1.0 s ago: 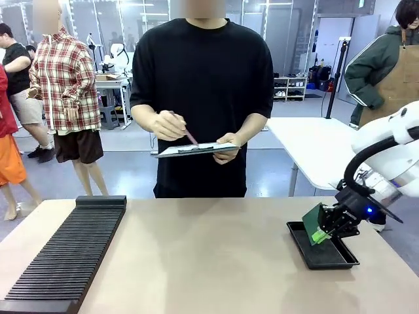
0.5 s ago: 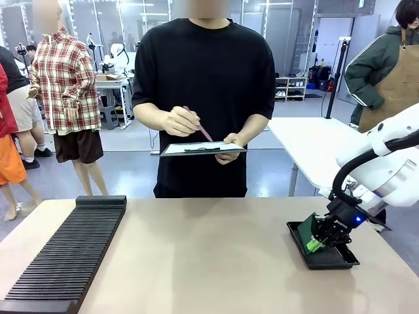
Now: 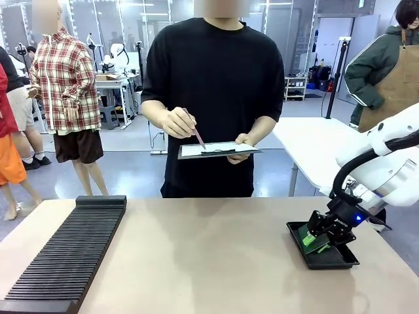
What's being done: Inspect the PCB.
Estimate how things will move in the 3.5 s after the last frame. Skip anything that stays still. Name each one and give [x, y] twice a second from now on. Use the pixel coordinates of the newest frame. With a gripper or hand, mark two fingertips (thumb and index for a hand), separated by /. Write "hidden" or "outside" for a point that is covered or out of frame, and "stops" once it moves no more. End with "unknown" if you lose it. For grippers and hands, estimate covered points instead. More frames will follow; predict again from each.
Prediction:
clipboard with white paper: [218, 150] [230, 150] [234, 155] [232, 156] [230, 156] [228, 156] [223, 157] [219, 158]
pink pen: [194, 128] [221, 127] [231, 130] [214, 132] [188, 133] [162, 135] [168, 129] [181, 122]
hand on the left: [194, 121]/[194, 128] [221, 120]/[222, 127] [231, 122]/[231, 129] [213, 124]/[214, 132] [184, 128]/[189, 134] [155, 131]/[164, 136] [159, 126]/[168, 131] [172, 120]/[179, 123]
hand on the right: [238, 141]/[228, 156] [251, 143]/[240, 158] [255, 146]/[245, 161] [252, 146]/[243, 161] [248, 145]/[239, 159] [244, 144]/[235, 157] [242, 146]/[235, 158] [241, 148]/[236, 159]
robot's right gripper: [324, 251]/[302, 238] [336, 245]/[309, 236] [344, 242]/[315, 233] [344, 242]/[315, 234] [344, 242]/[315, 234] [351, 230]/[322, 218] [381, 205]/[356, 179] [415, 214]/[401, 179]

